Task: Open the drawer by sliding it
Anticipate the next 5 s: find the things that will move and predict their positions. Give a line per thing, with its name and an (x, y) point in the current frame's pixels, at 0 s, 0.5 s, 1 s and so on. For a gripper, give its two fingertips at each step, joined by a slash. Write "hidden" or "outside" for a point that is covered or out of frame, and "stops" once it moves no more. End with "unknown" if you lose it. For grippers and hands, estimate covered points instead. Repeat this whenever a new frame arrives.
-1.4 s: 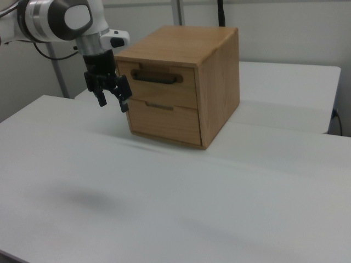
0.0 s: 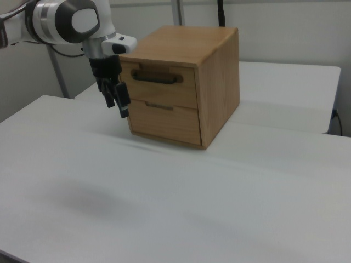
wooden drawer with black handle: (166, 80) (166, 80) (166, 80) (166, 80) (166, 80) (166, 80) (166, 80) (165, 81) (165, 82) (156, 89) (147, 98)
gripper: (126, 117)/(113, 108) (123, 108)/(123, 93) (131, 100)/(140, 81) (143, 90)/(153, 69) (145, 90)/(152, 72) (149, 81)/(152, 73) (151, 83)/(154, 75) (153, 84)/(154, 79) (152, 84)/(154, 80) (139, 94)/(141, 90) (124, 108)/(126, 104)

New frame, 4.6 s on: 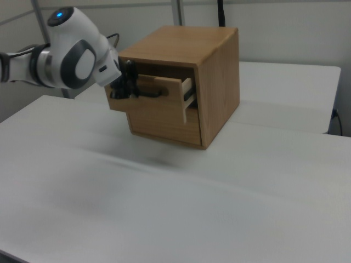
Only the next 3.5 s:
wooden drawer with black handle: (155, 90) (146, 99) stops
gripper: (137, 96)/(139, 92) (123, 108)/(125, 105) (123, 107)/(127, 101) (115, 103)/(126, 89) (106, 107)/(110, 92) (109, 116)/(94, 109) (112, 119)/(91, 116) (123, 119)/(98, 117)

